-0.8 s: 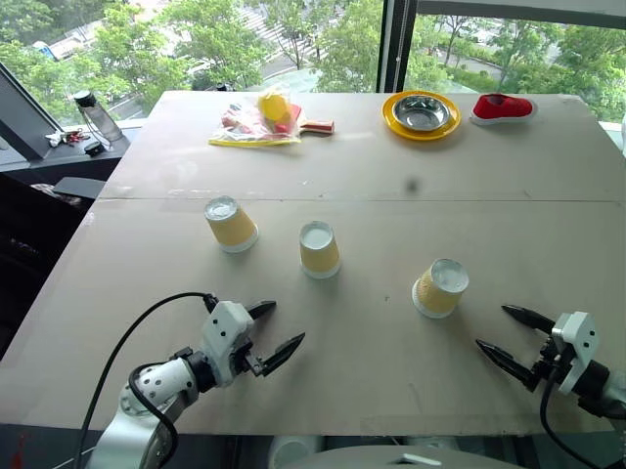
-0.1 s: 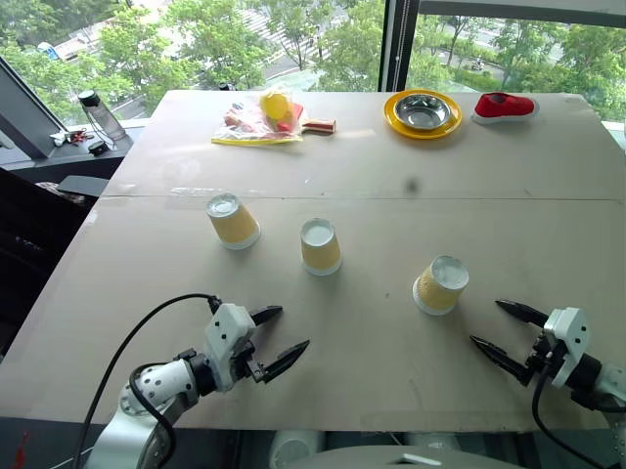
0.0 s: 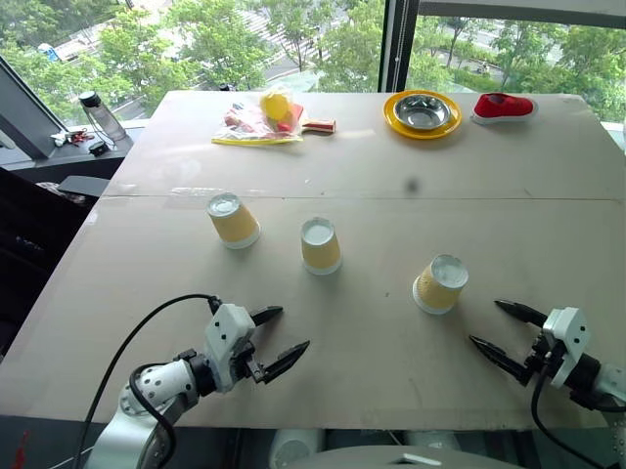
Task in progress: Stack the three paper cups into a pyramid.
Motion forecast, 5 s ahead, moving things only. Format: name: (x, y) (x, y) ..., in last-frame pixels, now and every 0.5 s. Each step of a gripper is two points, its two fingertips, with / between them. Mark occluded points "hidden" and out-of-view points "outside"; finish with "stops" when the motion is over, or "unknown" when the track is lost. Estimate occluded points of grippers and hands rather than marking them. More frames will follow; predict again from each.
yellow paper cup: (440, 284) (433, 278) (428, 273) (427, 252) (428, 221) (430, 216) stops
yellow paper cup: (321, 246) (319, 246) (316, 245) (314, 245) (313, 244) (313, 244) (314, 242) (319, 233) (362, 213) (391, 209) (392, 213)
left gripper: (284, 308)/(310, 341) (299, 285)/(314, 335) (309, 271)/(316, 332) (309, 260)/(320, 317) (310, 234)/(329, 284) (297, 216)/(326, 253) (293, 212)/(326, 238) (309, 209)/(335, 228) (357, 190)/(379, 207) (387, 186)/(409, 205) (387, 184)/(411, 210)
right gripper: (494, 301)/(468, 336) (468, 266)/(441, 301) (449, 247)/(425, 278) (443, 232)/(425, 255) (448, 201)/(425, 222) (462, 212)/(433, 240) (466, 242)/(444, 280) (468, 248)/(448, 287) (488, 231)/(459, 264) (501, 221)/(466, 252) (501, 220)/(465, 251)

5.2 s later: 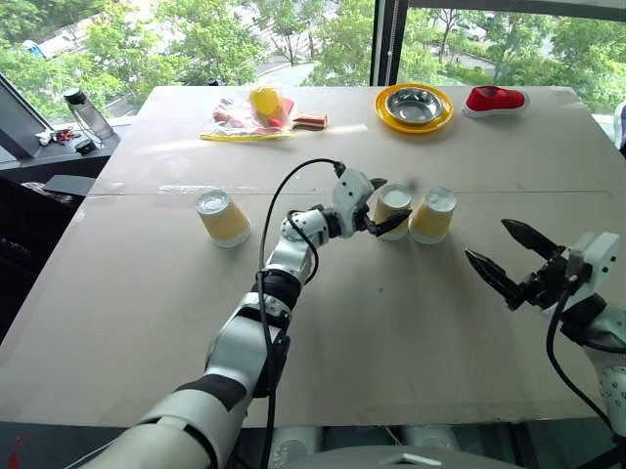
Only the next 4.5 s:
yellow paper cup: (224, 218) (229, 216) (233, 215) (230, 215) (241, 178) (359, 148) (426, 154) (425, 170) (424, 176) (424, 177)
left gripper: (387, 180)/(412, 210) (276, 186)/(317, 204) (196, 197)/(247, 205) (209, 201)/(251, 204) (219, 164)/(256, 164) (347, 127)/(376, 141) (421, 128)/(445, 151) (421, 145)/(444, 168) (423, 143)/(444, 175) (427, 134)/(448, 175)
right gripper: (501, 220)/(465, 250) (465, 217)/(439, 257) (438, 216)/(419, 262) (443, 223)/(421, 268) (450, 223)/(426, 267) (498, 216)/(466, 253) (535, 221)/(498, 253) (556, 220)/(518, 253) (567, 212)/(527, 244) (563, 214)/(523, 247)

